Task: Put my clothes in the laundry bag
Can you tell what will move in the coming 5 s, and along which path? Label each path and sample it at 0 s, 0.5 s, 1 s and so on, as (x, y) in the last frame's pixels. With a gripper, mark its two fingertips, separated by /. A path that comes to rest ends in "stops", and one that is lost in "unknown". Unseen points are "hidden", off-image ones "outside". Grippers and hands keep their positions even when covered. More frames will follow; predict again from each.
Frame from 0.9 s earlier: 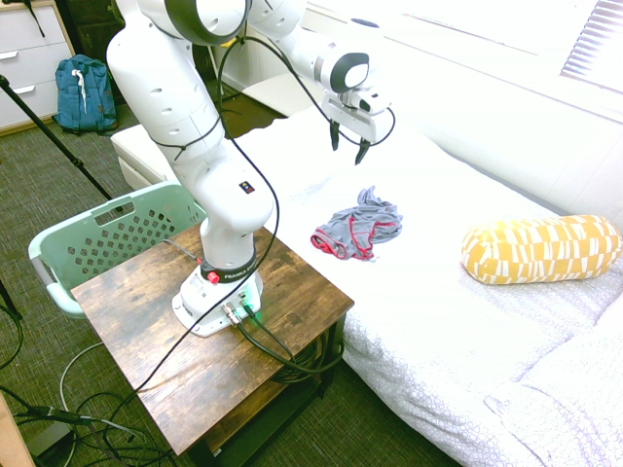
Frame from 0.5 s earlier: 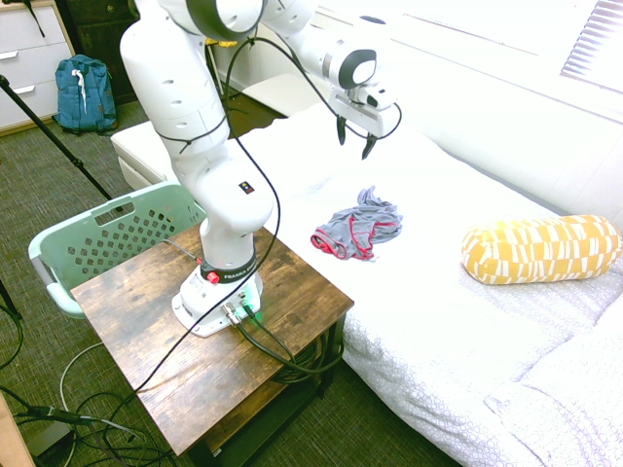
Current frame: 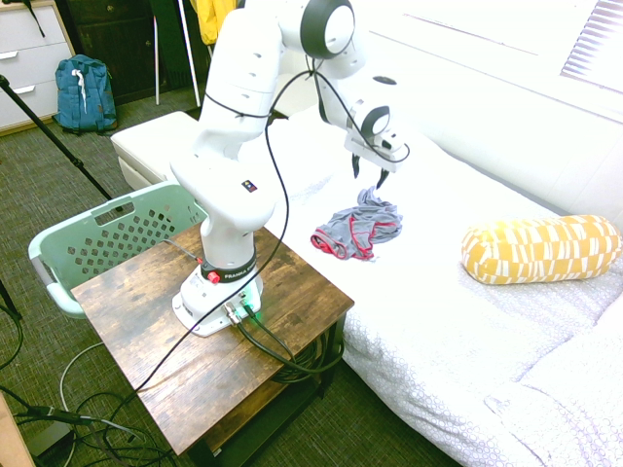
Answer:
gray garment with red trim: (358, 228) (358, 228) (358, 228) (357, 229) (356, 230) (355, 228) (336, 208) (308, 192) (172, 220) (126, 225) (132, 236)
robot gripper: (356, 178)/(378, 189) (348, 212)/(368, 222) (347, 223)/(363, 233) (350, 224)/(361, 231) (352, 225)/(359, 230) (354, 219)/(360, 223) (329, 184)/(335, 188) (296, 154)/(303, 156) (156, 180)/(166, 184) (104, 190)/(115, 193) (111, 196)/(121, 194)

